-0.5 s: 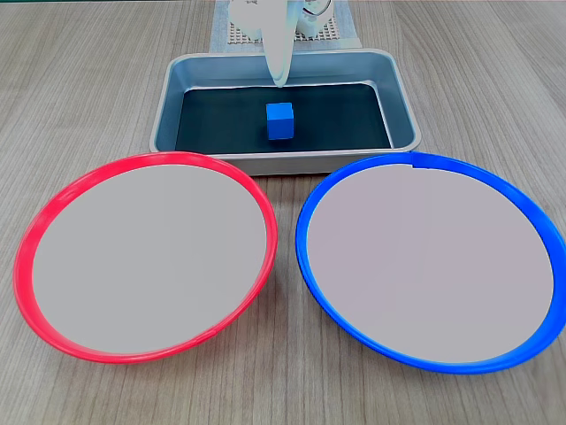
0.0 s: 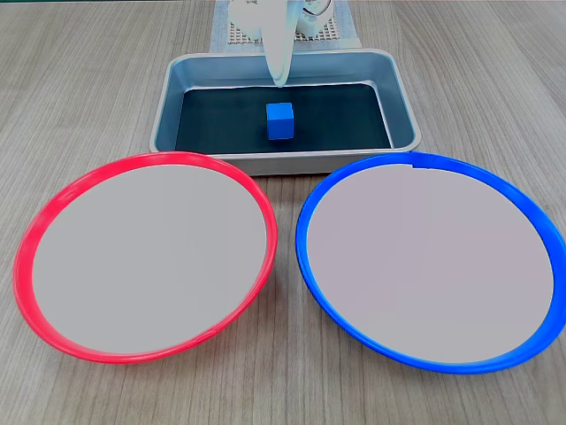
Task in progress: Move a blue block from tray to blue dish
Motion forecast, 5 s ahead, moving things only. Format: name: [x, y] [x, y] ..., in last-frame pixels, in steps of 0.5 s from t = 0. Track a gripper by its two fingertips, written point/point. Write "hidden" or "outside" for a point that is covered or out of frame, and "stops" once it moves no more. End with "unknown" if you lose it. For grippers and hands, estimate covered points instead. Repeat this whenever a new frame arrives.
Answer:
blue block: [280, 121] [280, 121] [280, 121] [280, 121] [280, 121] [280, 121] [264, 125] [292, 117] [438, 177] [451, 277] [451, 277]
white robot gripper: [279, 84]/[282, 84] [279, 84]/[283, 84] [280, 85]/[283, 85] [278, 86]/[288, 86] [268, 92]/[309, 91] [263, 104]/[323, 98] [245, 121]/[279, 120] [273, 114]/[313, 114] [412, 173]/[471, 173] [411, 218]/[518, 220] outside

